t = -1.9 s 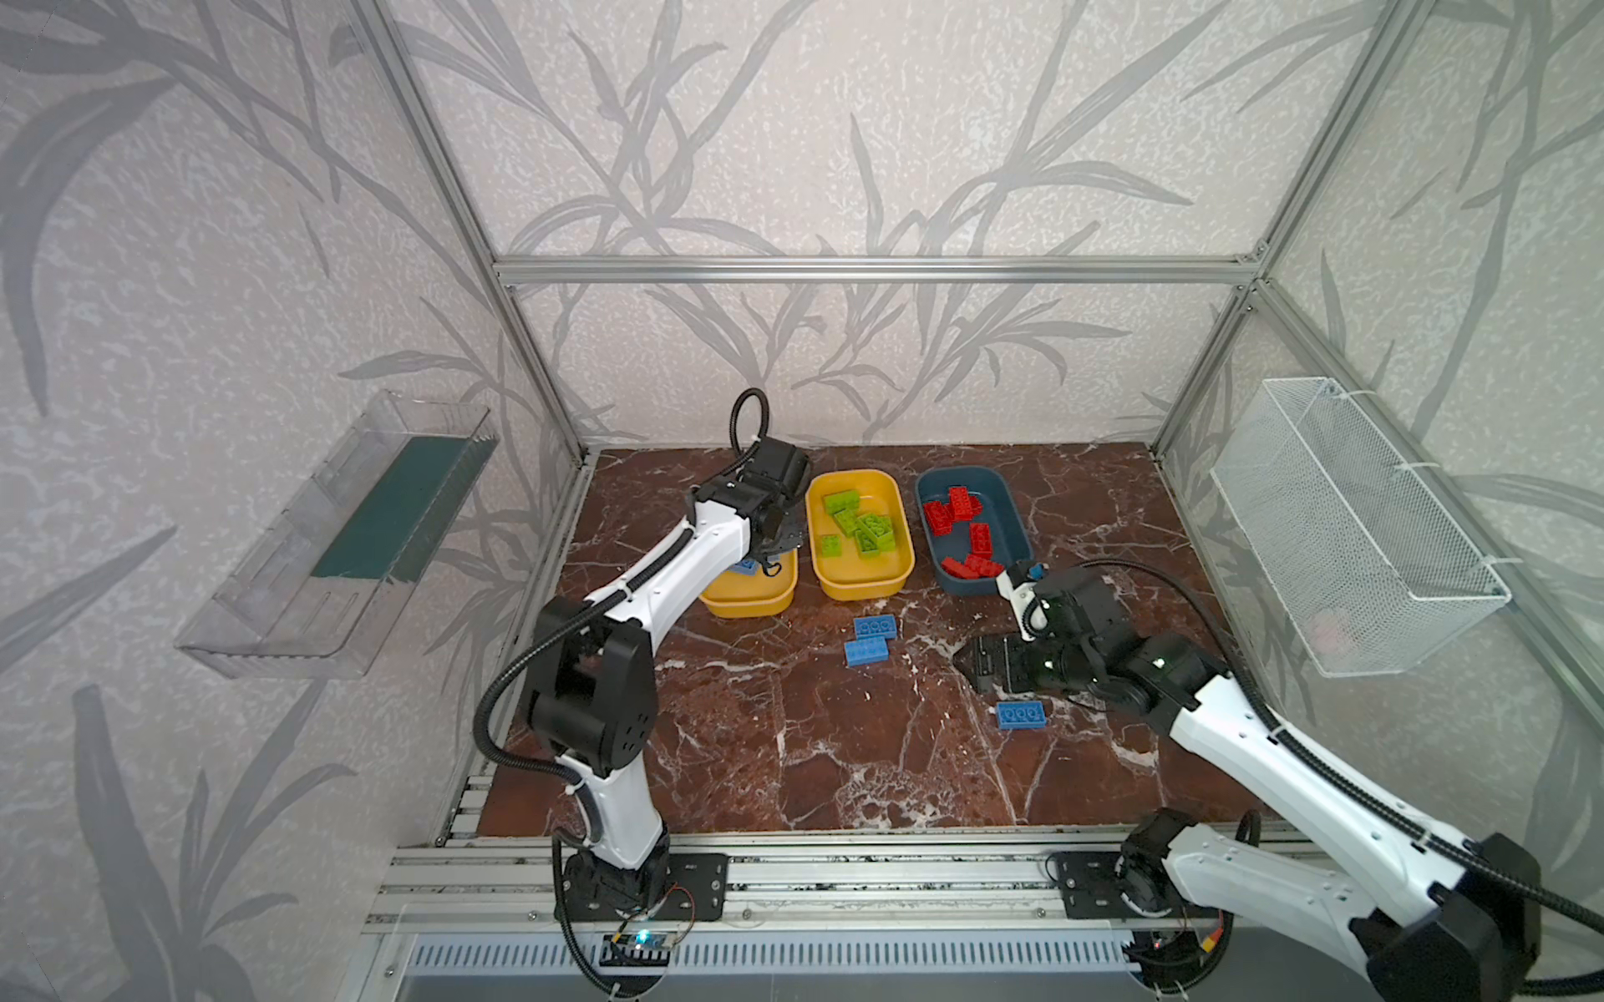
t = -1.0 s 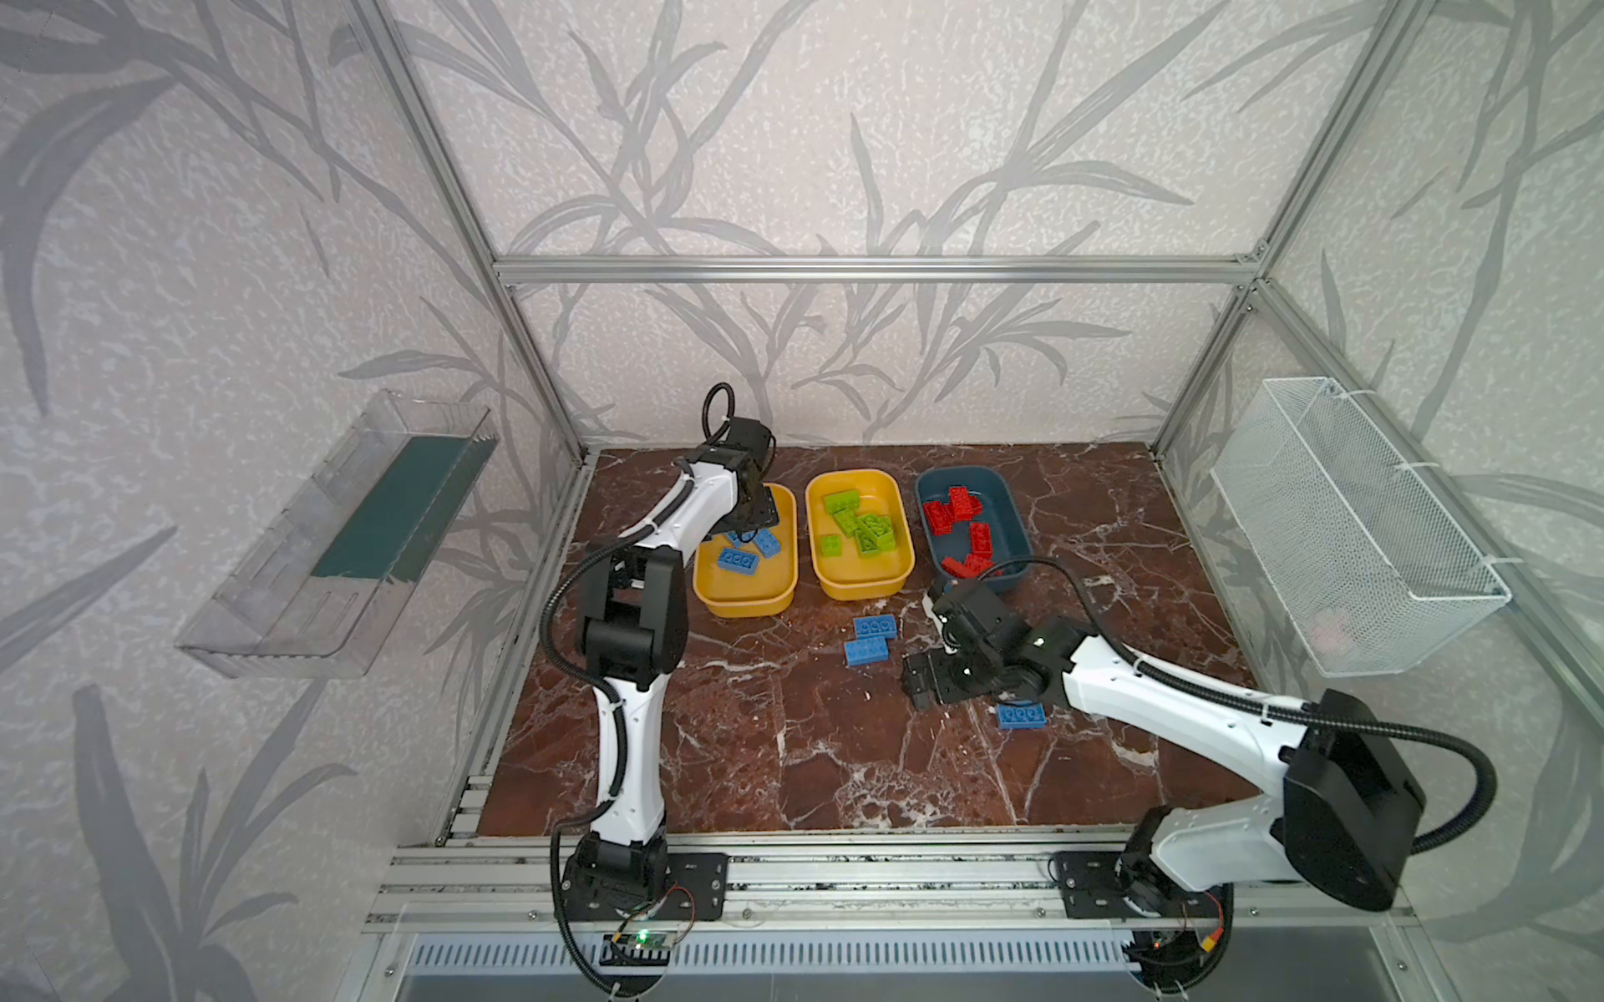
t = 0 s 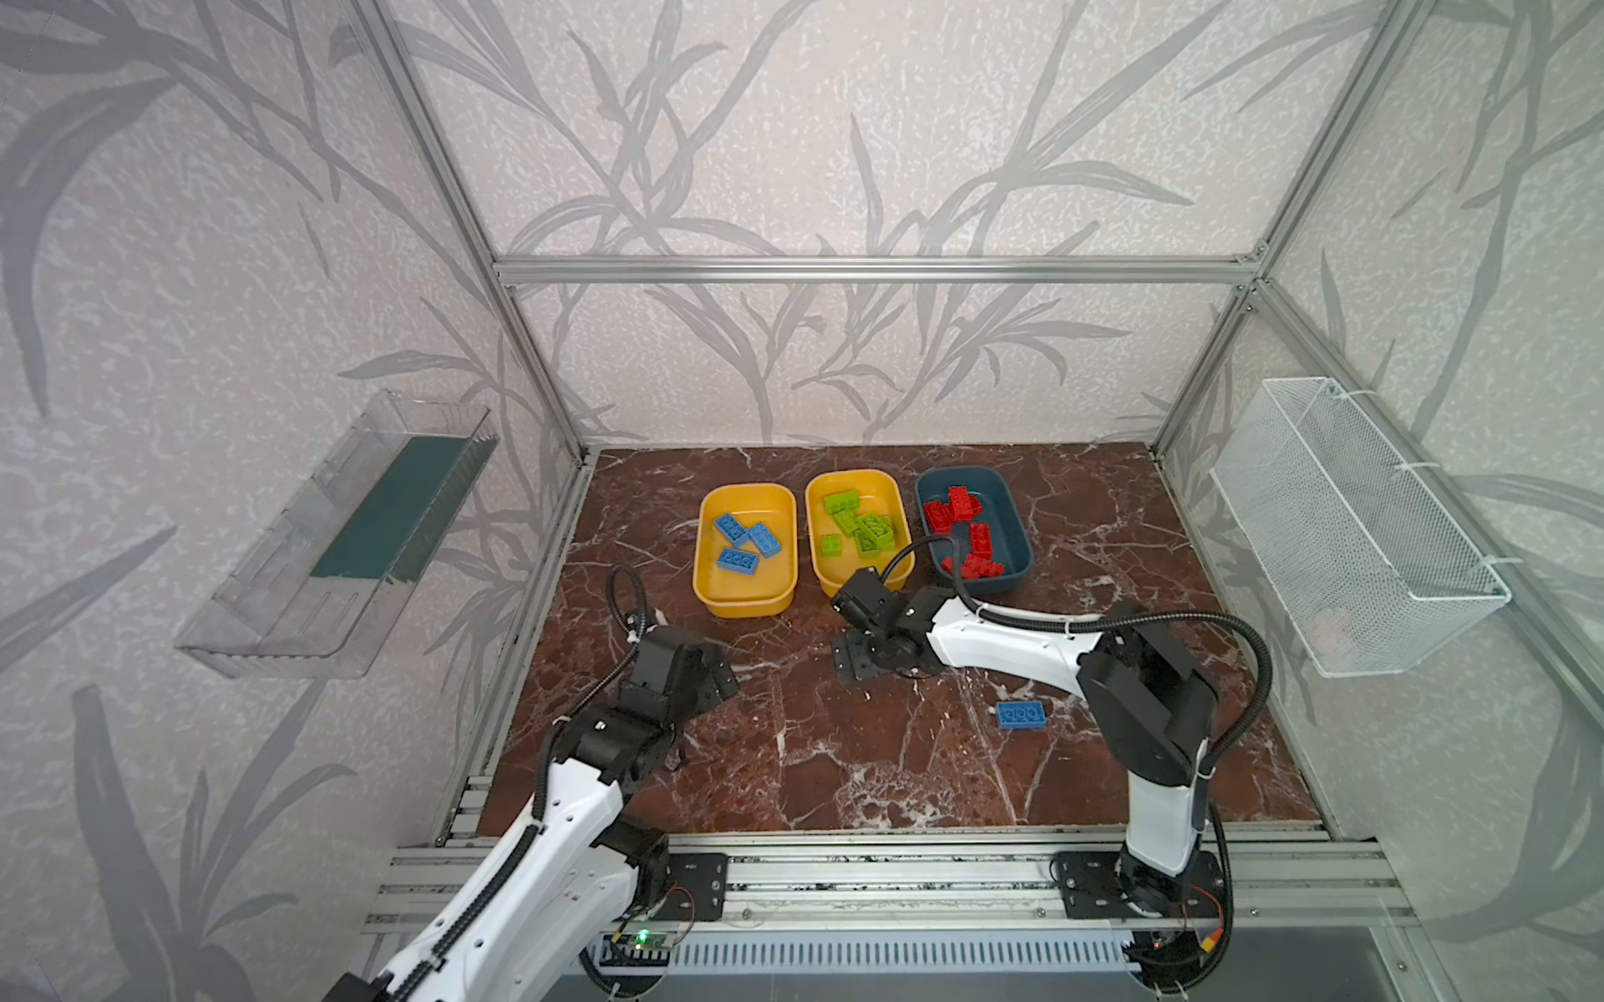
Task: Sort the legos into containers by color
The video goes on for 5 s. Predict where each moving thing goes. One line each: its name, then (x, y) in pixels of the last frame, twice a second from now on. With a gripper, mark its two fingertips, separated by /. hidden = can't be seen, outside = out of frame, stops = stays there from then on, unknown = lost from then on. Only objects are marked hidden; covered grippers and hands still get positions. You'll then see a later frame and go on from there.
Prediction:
robot's left gripper: (663, 687)/(723, 660) (672, 696)/(730, 668) (677, 698)/(734, 669) (679, 696)/(735, 665) (680, 690)/(735, 658) (678, 683)/(734, 652) (744, 683)/(802, 669) (814, 686)/(874, 688) (803, 681)/(867, 683) (773, 673)/(839, 670) (735, 684)/(801, 673)
robot's right gripper: (842, 662)/(901, 649) (841, 654)/(887, 648) (846, 660)/(886, 653) (767, 578)/(807, 567) (729, 542)/(769, 527) (746, 551)/(799, 527) (922, 621)/(988, 603) (999, 701)/(1068, 698) (988, 711)/(1055, 709) (993, 713)/(1034, 712) (945, 659)/(986, 657)

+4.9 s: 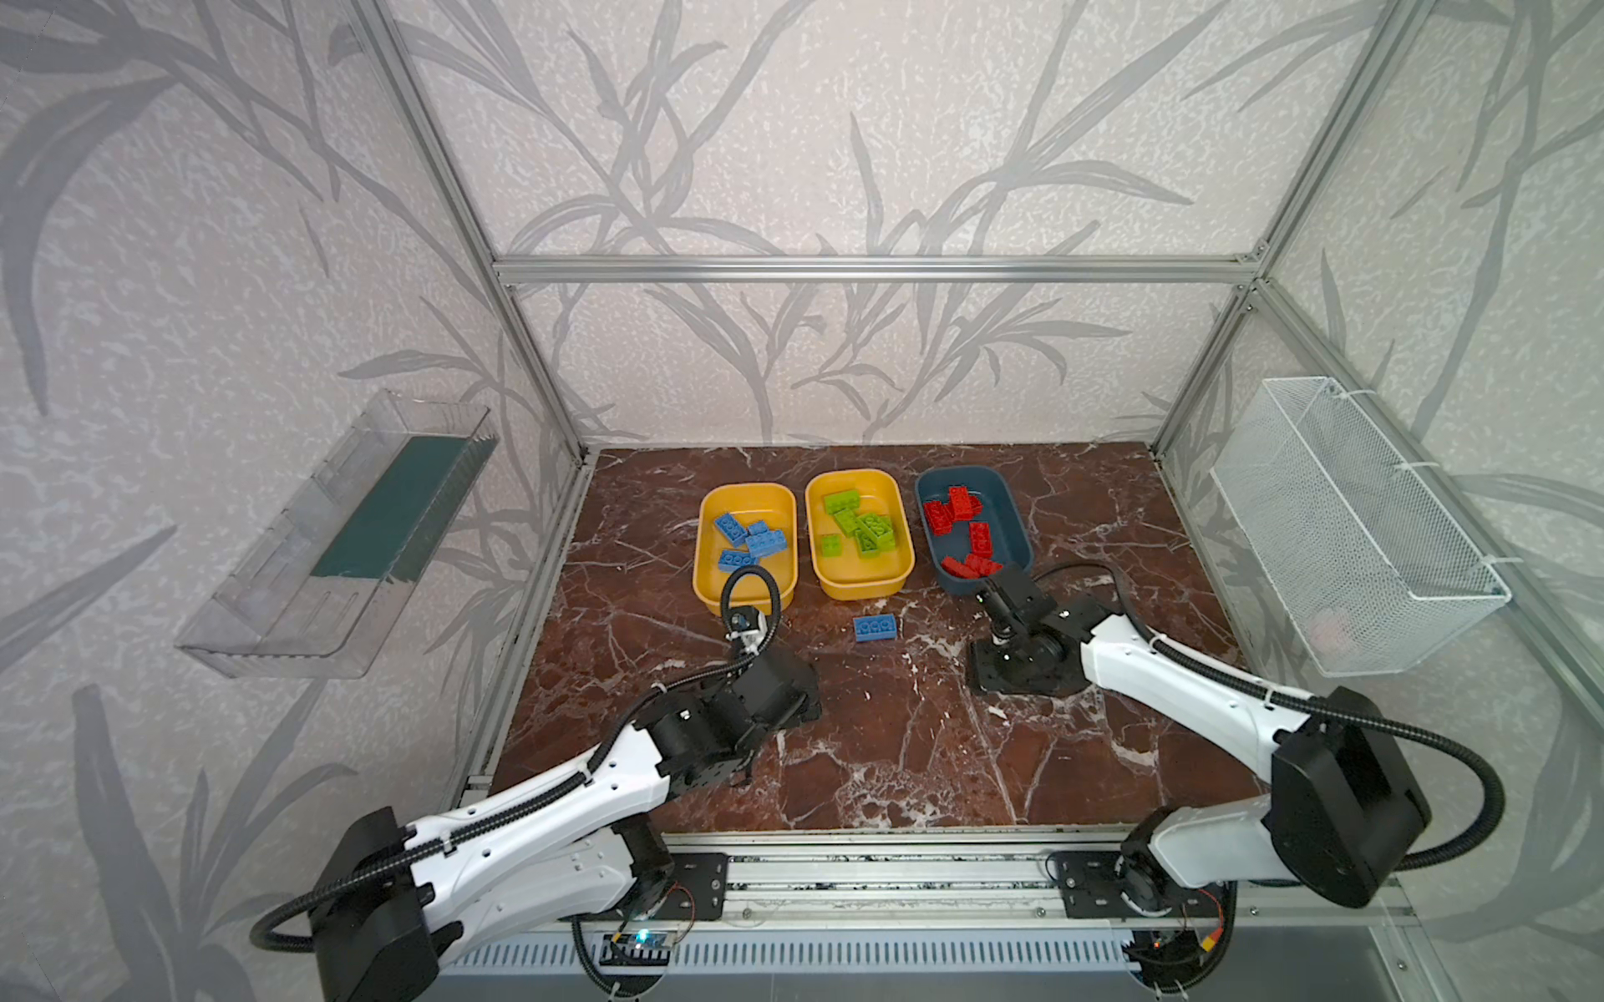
blue lego brick: (875, 626) (875, 626) (875, 626) (875, 626) (875, 626) hidden hidden hidden hidden hidden (722, 576)
robot's left gripper: (741, 682)/(808, 673) (691, 696)/(753, 668) (681, 705)/(738, 669) (679, 708)/(736, 671) (692, 710)/(747, 675) (714, 725)/(766, 695) (721, 728)/(773, 701) (718, 727)/(770, 700) (714, 727)/(767, 700) (707, 726)/(763, 699) (701, 702)/(760, 677)
robot's right gripper: (967, 682)/(1010, 681) (820, 576)/(857, 568) (738, 522)/(771, 508) (733, 529)/(780, 507) (793, 558)/(848, 534) (862, 648)/(919, 629) (853, 633)/(910, 620) (853, 629)/(896, 620) (848, 637)/(886, 627) (767, 569)/(805, 556) (707, 553)/(759, 529)

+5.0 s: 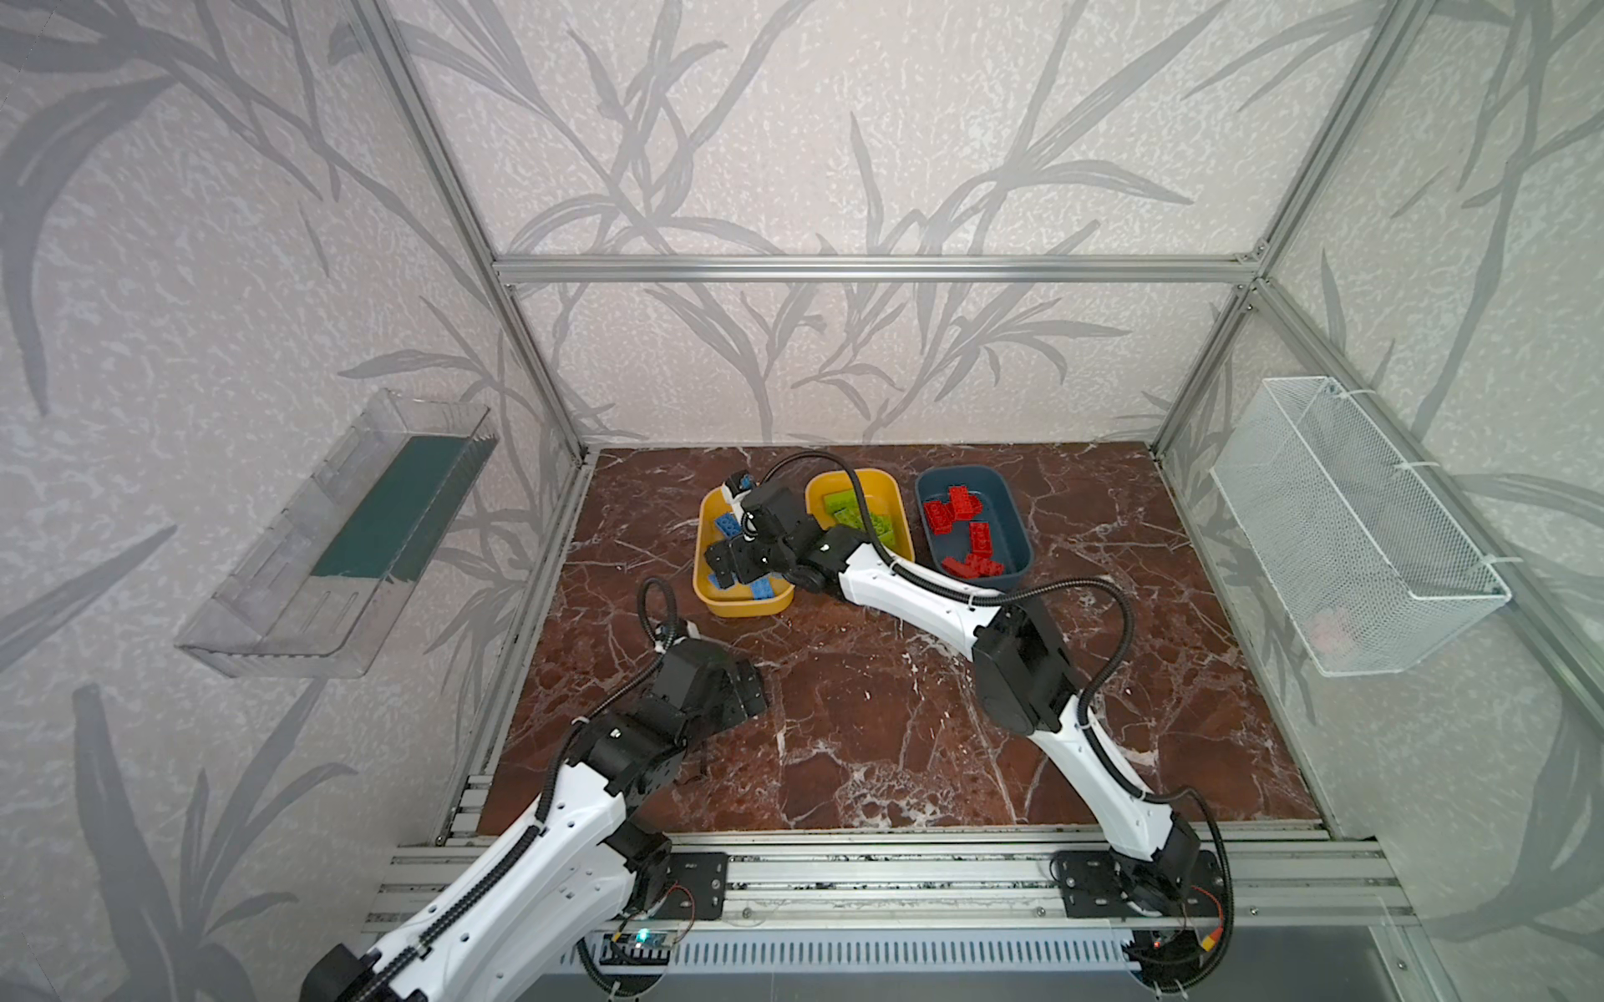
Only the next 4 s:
robot's left gripper: (701, 702)/(760, 677) (668, 687)/(731, 661) (637, 643)/(707, 623) (611, 597)/(680, 579) (605, 603)/(667, 584) (623, 594)/(683, 581) stops
robot's right gripper: (707, 553)/(759, 529) (778, 549)/(833, 525) (955, 604)/(1019, 584) (1019, 633)/(1086, 617) (1052, 592)/(1122, 588) (1028, 599)/(1090, 591) (1026, 583)/(1087, 576) stops

